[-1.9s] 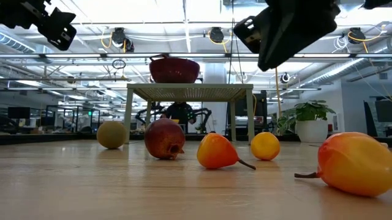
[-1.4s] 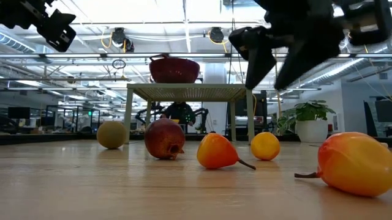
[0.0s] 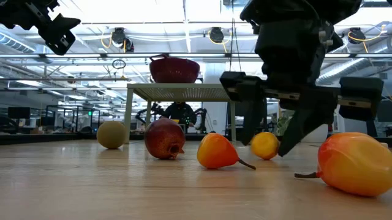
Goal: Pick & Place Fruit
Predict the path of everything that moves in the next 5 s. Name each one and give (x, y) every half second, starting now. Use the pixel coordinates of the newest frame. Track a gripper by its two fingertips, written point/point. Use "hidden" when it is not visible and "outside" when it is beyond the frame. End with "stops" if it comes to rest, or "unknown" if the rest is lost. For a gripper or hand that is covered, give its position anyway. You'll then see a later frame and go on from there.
yellow-orange pear: (265, 146) (263, 146) (266, 145) (239, 119) (219, 91) (199, 64) (179, 37) (189, 38) (190, 41) (188, 46) (189, 51)
robot's left gripper: (79, 20)/outside (79, 20)/outside (79, 20)/outside (79, 20)/outside (79, 20)/outside (80, 19)/outside (88, 22)/(71, 2) (92, 22)/(77, 3) stops
robot's right gripper: (268, 147)/(237, 138) (270, 148)/(238, 139) (264, 147)/(244, 141) (232, 117)/(217, 111) (183, 73)/(180, 69) (164, 26)/(166, 23) (175, 37)/(178, 35) (184, 39)/(187, 40) (184, 38)/(188, 39) (182, 47)/(183, 46) (185, 53)/(185, 51)

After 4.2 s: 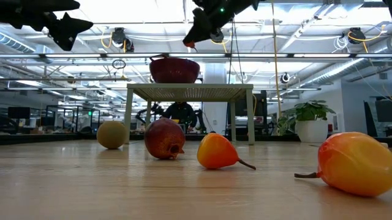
yellow-orange pear: (190, 42) (186, 49) (189, 51) hidden hidden hidden hidden hidden hidden hidden hidden
robot's right gripper: (186, 42)/(189, 43) (183, 49)/(183, 48) (187, 57)/(187, 55) (182, 49)/(183, 48) (181, 27)/(181, 27) outside outside outside outside outside outside

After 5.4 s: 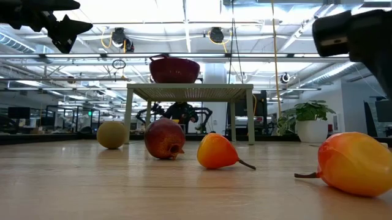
small red-orange fruit: hidden hidden hidden hidden hidden hidden (308, 104) (200, 57) (176, 31) (191, 32) (196, 46)
robot's right gripper: outside outside outside outside outside outside (288, 92)/(267, 91) (191, 57)/(189, 55) (171, 24)/(175, 25) (188, 32)/(192, 33) (194, 41)/(196, 43)

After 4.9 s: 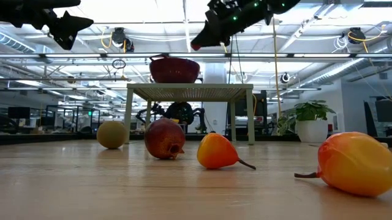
small red-orange fruit: (196, 45) (198, 50) (189, 56) hidden hidden hidden hidden hidden hidden hidden hidden
robot's left gripper: (93, 21)/(79, 1) (95, 24)/(83, 5) stops
robot's right gripper: (193, 42)/(196, 44) (195, 48)/(197, 49) (187, 58)/(189, 58) (187, 64)/(189, 64) (188, 66)/(190, 66) (187, 65)/(190, 65) (188, 51)/(191, 52) (191, 24)/(192, 26) outside outside outside

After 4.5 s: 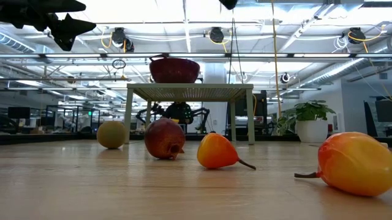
robot's left gripper: (96, 25)/(85, 7) (96, 25)/(85, 7) (96, 27)/(85, 10) (95, 31)/(84, 14) stops
robot's right gripper: outside outside outside outside outside outside (385, 17)/(274, 23) (364, 120)/(275, 101) (378, 146)/(283, 120) (378, 166)/(299, 141) (362, 156)/(293, 133)

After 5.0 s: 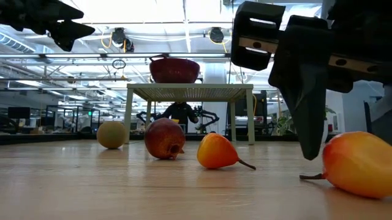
red and yellow pear: (360, 165) (364, 167) (332, 137) (254, 55) (213, 0) hidden hidden (179, 25) (171, 42) (168, 51) (181, 50)
robot's left gripper: (95, 29)/(83, 14) (95, 29)/(83, 14) (95, 29)/(83, 15) (95, 29)/(83, 15) (95, 30)/(83, 15) (93, 37)/(81, 24) stops
robot's right gripper: (362, 156)/(293, 133) (362, 182)/(307, 163) (327, 150)/(285, 137) (237, 43)/(218, 39) outside outside (188, 2)/(191, 4) (173, 25)/(176, 26) (165, 47)/(168, 46) (167, 52)/(169, 52) (180, 52)/(182, 53)

